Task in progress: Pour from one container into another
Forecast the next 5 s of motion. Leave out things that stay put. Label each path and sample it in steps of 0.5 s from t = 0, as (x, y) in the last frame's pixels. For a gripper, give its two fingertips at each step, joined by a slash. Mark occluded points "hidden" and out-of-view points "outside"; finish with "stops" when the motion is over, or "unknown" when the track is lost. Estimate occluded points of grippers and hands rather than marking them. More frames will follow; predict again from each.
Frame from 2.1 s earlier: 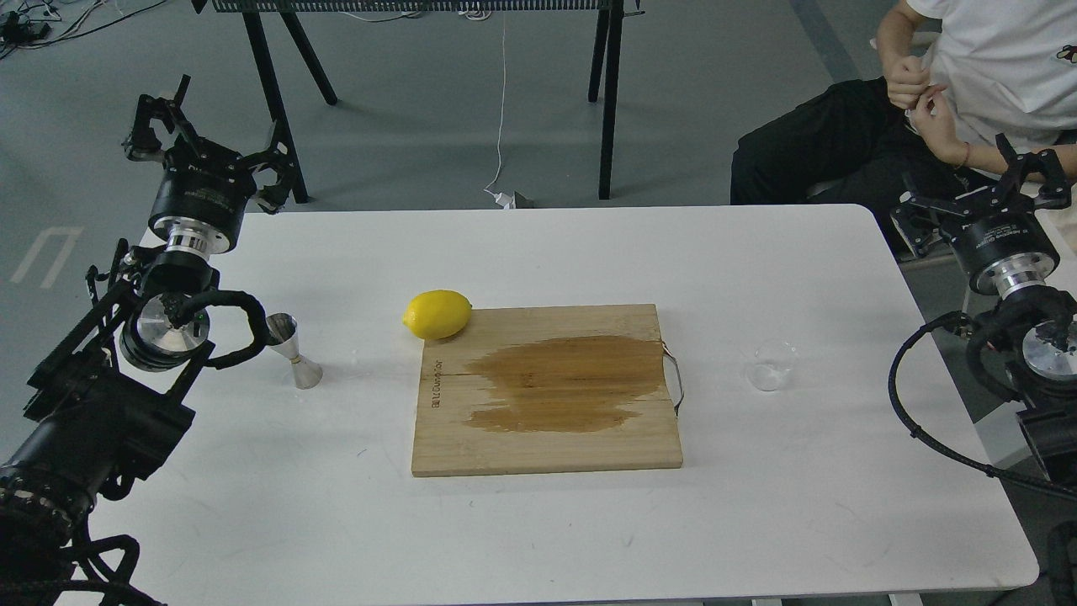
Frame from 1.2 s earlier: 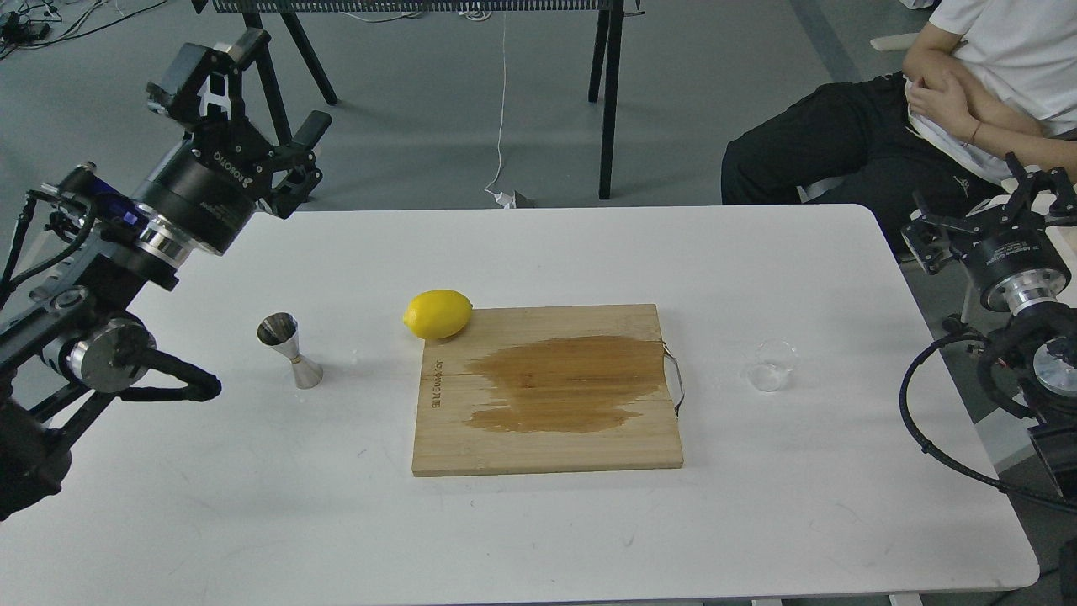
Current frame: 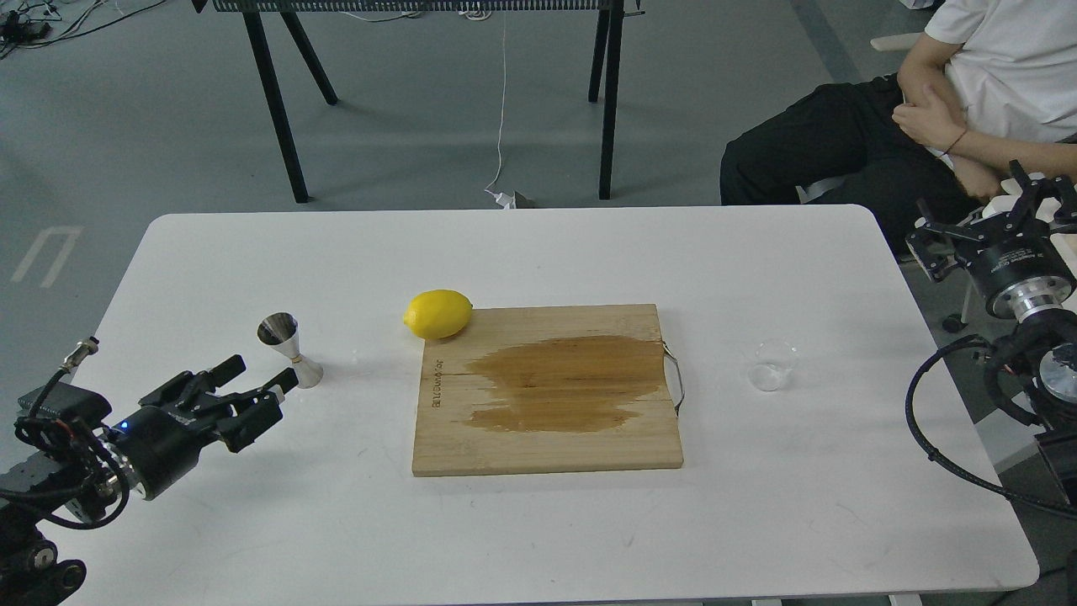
steel jigger: (289, 350) (291, 350) (293, 350) (293, 348) (303, 315) (397, 222) (523, 268) (561, 321) (557, 344) (549, 346) (547, 346)
robot's left gripper: (294, 380)/(245, 365) (307, 362)/(263, 349) (328, 361)/(295, 352) (313, 352)/(304, 350) (307, 316)/(302, 315) (431, 230)/(428, 228) (557, 297)/(555, 295) (569, 325)/(566, 323) (569, 357)/(565, 354) (563, 353)/(555, 347) (567, 358)/(544, 341)
robot's right gripper: (1014, 165)/(927, 199) (1017, 162)/(930, 196) (1022, 156)/(934, 191) (1021, 154)/(934, 190) (1032, 152)/(943, 187) outside/(994, 184) outside/(1003, 190) outside/(1003, 200) stops

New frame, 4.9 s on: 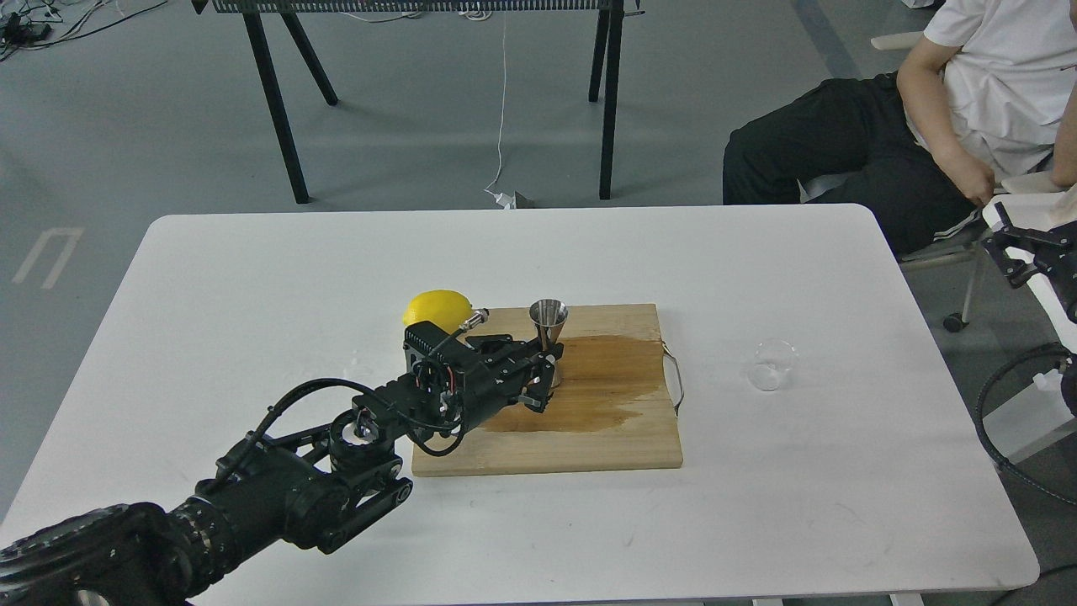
robot's left gripper: (566, 358)/(544, 342) (572, 360)/(545, 340) (542, 379)/(501, 345) (519, 353)/(475, 325) (415, 234)/(393, 256) (246, 124)/(295, 182) (169, 149)/(244, 194) (178, 145)/(252, 190) (174, 143)/(250, 187) (177, 144)/(251, 189) (181, 136)/(257, 182)
robot's right gripper: outside/(1008, 202) outside/(1006, 203) outside/(1008, 206) outside/(1017, 236) outside/(1064, 275) (1051, 319)/(963, 342) (920, 355)/(845, 380) (840, 371)/(773, 389) (828, 371)/(765, 388) (804, 363)/(751, 375) (785, 352)/(751, 360)

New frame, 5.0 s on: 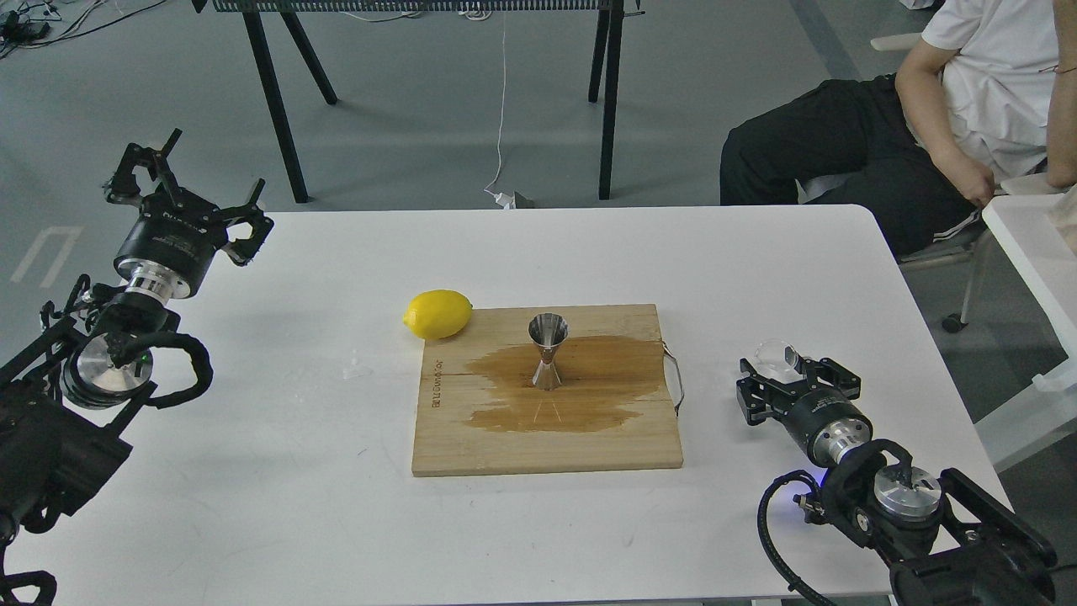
small clear glass cup: (772, 365) (769, 362) (755, 319) (676, 271) (610, 264) (591, 277) (583, 293) (579, 298) (567, 298) (554, 300) (557, 293)
robot's left gripper: (181, 136)/(257, 182) (179, 134)/(255, 180) (176, 133)/(252, 179) (173, 132)/(250, 178) (172, 134)/(249, 180) (172, 136)/(249, 182) (171, 135)/(248, 181) (170, 134)/(246, 180) (166, 133)/(243, 179) stops
robot's right gripper: (786, 352)/(751, 360) (780, 351)/(749, 359) (767, 308)/(737, 317) (688, 235)/(661, 259) (605, 233)/(583, 264) (588, 254)/(575, 286) (589, 261)/(579, 292) (577, 264)/(569, 294) (566, 265)/(561, 295) (546, 277)/(547, 305) (548, 271)/(552, 297)

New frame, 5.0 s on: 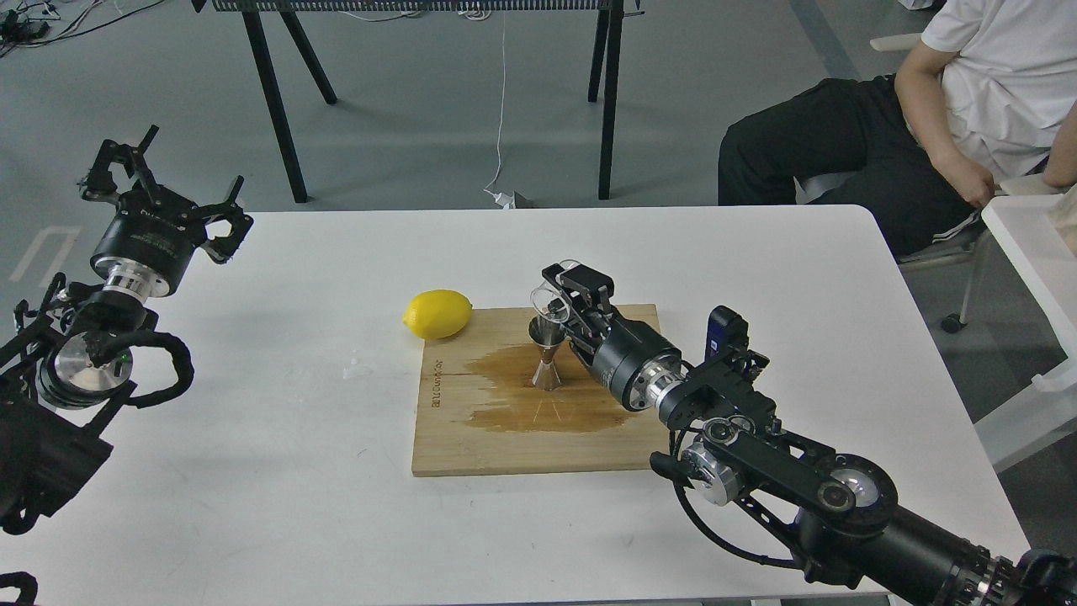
small clear glass cup: (557, 293) (557, 288) (561, 290) (560, 281) (560, 283) (599, 265) (674, 283) (757, 312) (823, 346) (805, 350) (785, 360)
robot's left gripper: (158, 132)/(236, 179) (159, 133)/(236, 179) (158, 132)/(236, 179) (157, 134)/(235, 180) (155, 133)/(233, 179) (153, 132)/(232, 178) (154, 131)/(233, 178) (154, 133)/(234, 177) (127, 123)/(211, 165) stops
robot's right gripper: (547, 271)/(551, 298) (546, 267)/(553, 292) (547, 276)/(558, 297) (545, 265)/(558, 284) (542, 275)/(558, 292) (588, 248)/(595, 274) (690, 245)/(672, 277) (783, 283)/(752, 305) (832, 329)/(801, 342) (815, 336)/(785, 348) (799, 345)/(765, 358)

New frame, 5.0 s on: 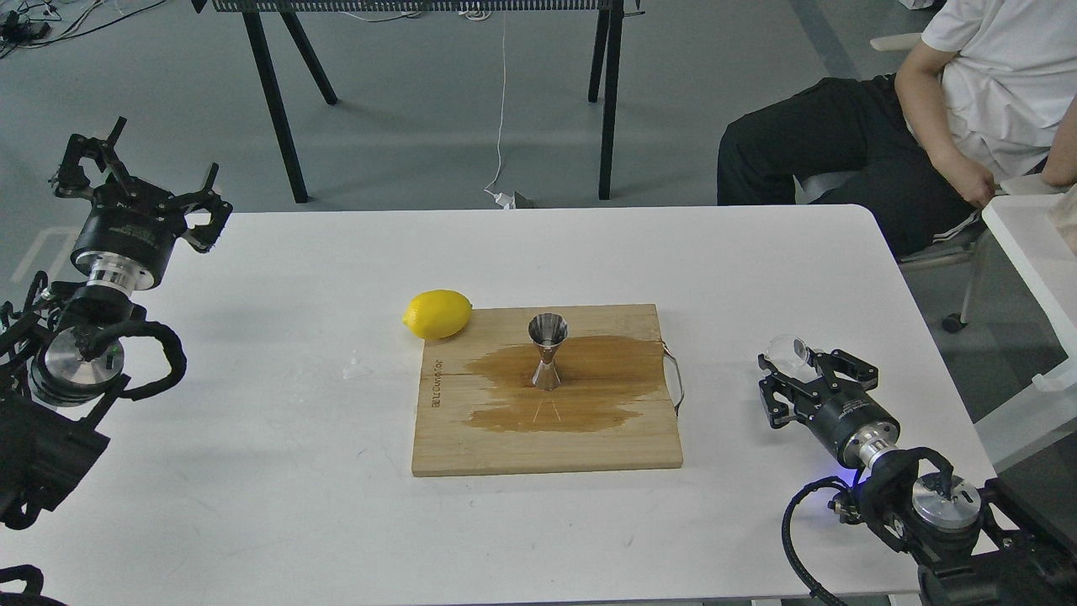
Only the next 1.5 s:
robot's left gripper: (126, 124)/(210, 166) (116, 128)/(201, 170) (117, 126)/(201, 169) (104, 125)/(189, 168)
robot's right gripper: (799, 346)/(765, 359) (809, 341)/(758, 361) (825, 313)/(763, 341) (883, 192)/(808, 226)

